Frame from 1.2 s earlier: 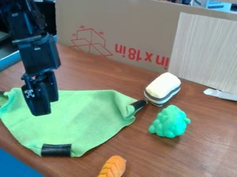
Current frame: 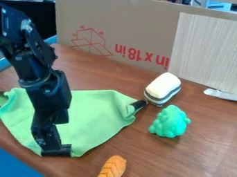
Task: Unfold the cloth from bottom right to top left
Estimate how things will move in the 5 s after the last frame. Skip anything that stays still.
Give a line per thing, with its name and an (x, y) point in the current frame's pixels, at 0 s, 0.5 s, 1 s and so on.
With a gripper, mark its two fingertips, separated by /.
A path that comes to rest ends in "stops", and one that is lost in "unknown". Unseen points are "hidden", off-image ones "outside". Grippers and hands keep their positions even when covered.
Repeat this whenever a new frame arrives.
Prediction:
green cloth with black tape: (67, 118) (67, 118) (67, 118) (67, 119) (67, 120) (69, 118) (71, 112) (72, 108) (74, 94) (75, 86) (76, 81)
black robot gripper: (51, 151)/(61, 122) (51, 156)/(60, 127) (52, 162)/(61, 133) (52, 166)/(62, 143) (51, 162)/(60, 149) (54, 146)/(60, 141) (60, 117)/(61, 113) (58, 100)/(59, 97) (52, 79)/(53, 76) (50, 69)/(51, 67) (49, 64)/(50, 62)

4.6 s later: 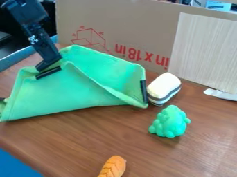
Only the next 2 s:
green cloth with black tape: (75, 84) (76, 82) (74, 83) (72, 85) (70, 87)
black robot gripper: (49, 67)/(50, 65) (49, 63)/(51, 61) (50, 58)/(51, 55) (51, 53)/(52, 50) (52, 48)/(53, 45)

